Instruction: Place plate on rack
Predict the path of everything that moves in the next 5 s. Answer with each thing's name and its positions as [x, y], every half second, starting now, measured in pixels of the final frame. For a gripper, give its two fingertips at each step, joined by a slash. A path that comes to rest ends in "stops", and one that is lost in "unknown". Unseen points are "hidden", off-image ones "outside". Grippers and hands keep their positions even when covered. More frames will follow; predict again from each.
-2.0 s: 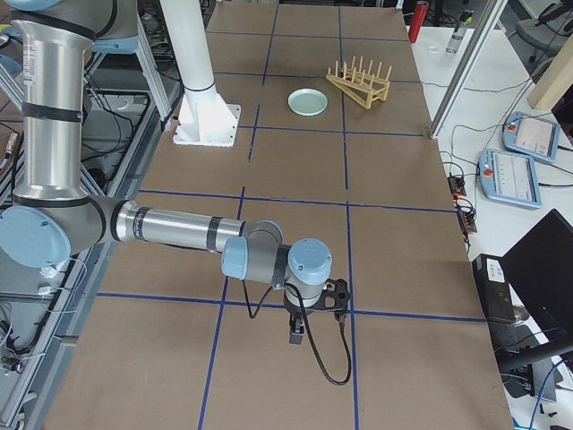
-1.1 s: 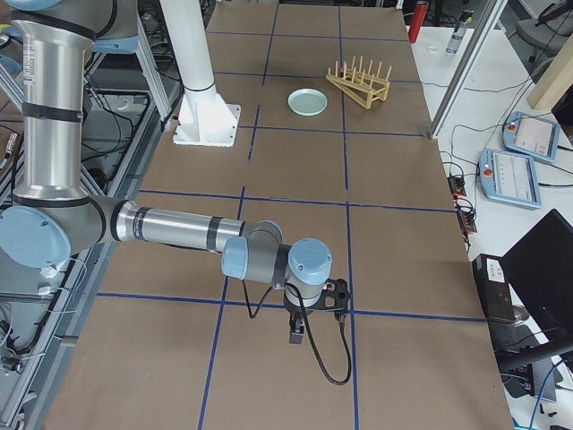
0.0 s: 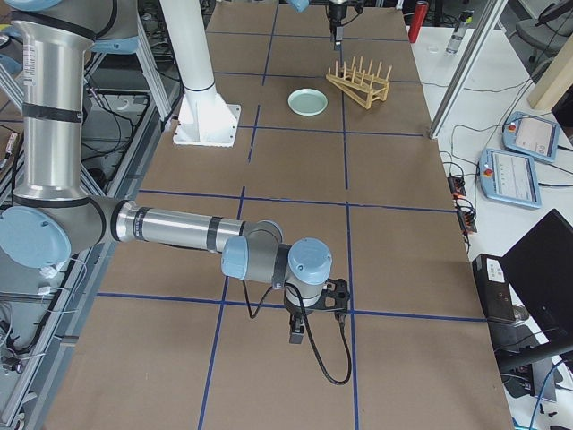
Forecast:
pale green plate: [307, 102] [307, 102] [307, 102] [307, 102] [307, 102] [308, 102] [318, 95] [335, 81] [354, 59] [366, 50] [373, 49]
right gripper: [337, 50]/[338, 47] [328, 87]/[331, 84] [323, 100]/[326, 96] [318, 109]/[322, 105] [314, 117]/[319, 112] [315, 113]/[317, 110] [325, 98]/[327, 96] [342, 73]/[344, 71] [360, 42]/[363, 41] [371, 30]/[374, 28] [378, 29]/[380, 28]

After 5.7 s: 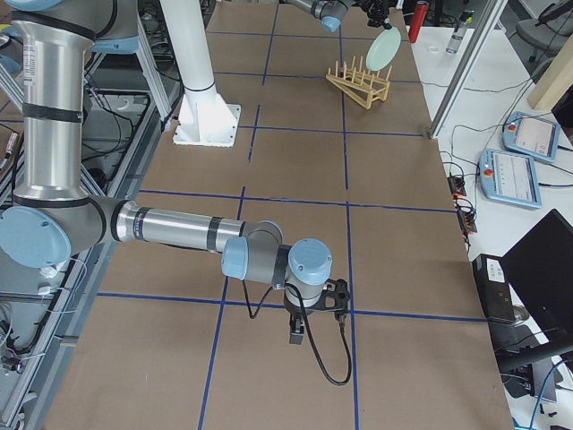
pale green plate: [383, 48] [379, 55] [376, 62] [376, 65] stops
right gripper: [387, 29]/[389, 28] [383, 37]/[386, 35] [379, 44]/[383, 42] [371, 47]/[378, 44] [363, 49]/[372, 45] [352, 40]/[360, 36] [339, 26]/[343, 22] outside outside outside outside

